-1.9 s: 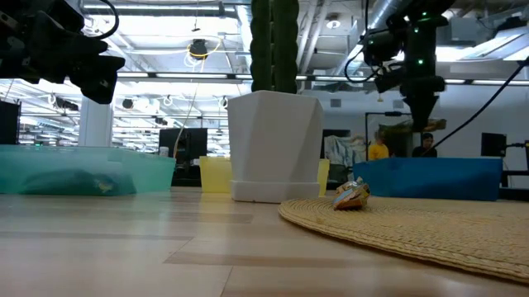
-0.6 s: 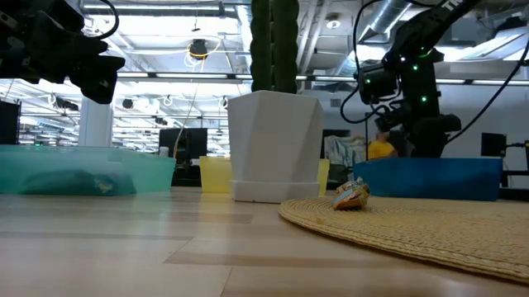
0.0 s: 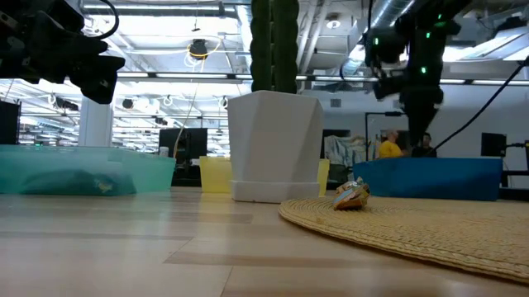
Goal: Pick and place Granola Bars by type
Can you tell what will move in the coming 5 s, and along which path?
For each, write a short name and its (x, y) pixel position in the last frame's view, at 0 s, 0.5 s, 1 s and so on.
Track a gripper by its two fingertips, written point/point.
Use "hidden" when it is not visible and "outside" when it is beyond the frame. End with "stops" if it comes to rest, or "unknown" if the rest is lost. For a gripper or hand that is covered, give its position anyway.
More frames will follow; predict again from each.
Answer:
robot's right gripper: (415, 146)/(415, 145) (403, 110)/(388, 108) (426, 118)/(393, 112) (392, 164)/(359, 153) (355, 181)/(326, 166) (369, 181)/(340, 169) (376, 181)/(348, 169) (368, 186)/(346, 175) (372, 186)/(357, 177) (372, 187)/(355, 175) (365, 185)/(346, 173)

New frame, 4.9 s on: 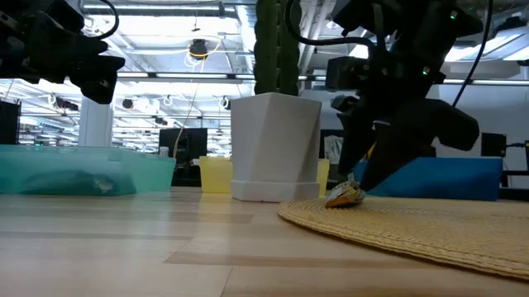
blue and orange wrapped granola bar: (346, 193) (347, 193) (351, 185) (366, 152) (398, 99) (433, 41) (418, 43) (376, 78) (382, 89) (401, 102) (419, 111)
robot's right gripper: (364, 185)/(344, 171) (366, 196)/(350, 186) (363, 199)/(356, 194) (362, 174)/(360, 173) (403, 106)/(401, 107) (441, 16)/(440, 19) (412, 32)/(412, 35) (362, 74)/(363, 76) (368, 85)/(369, 86) (393, 100)/(394, 101) (426, 114)/(426, 114)

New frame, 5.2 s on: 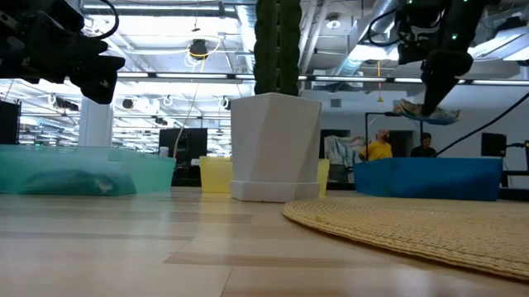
blue and orange wrapped granola bar: (426, 114) (422, 136) hidden hidden hidden hidden hidden hidden hidden hidden hidden
robot's right gripper: (426, 114)/(426, 114) (426, 143)/(425, 143) (425, 176)/(425, 176) (424, 177)/(423, 175) (427, 155)/(426, 155) (401, 84)/(402, 92) outside/(419, 23) outside/(468, 2) outside outside outside

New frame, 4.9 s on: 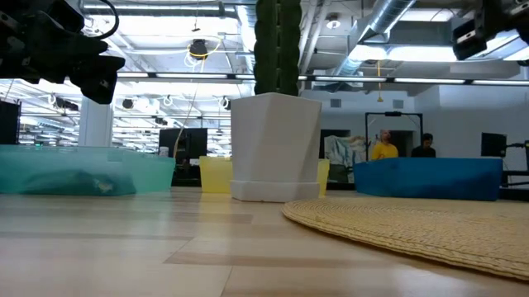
robot's right gripper: outside (485, 16)/(452, 42) (494, 28)/(458, 53) stops

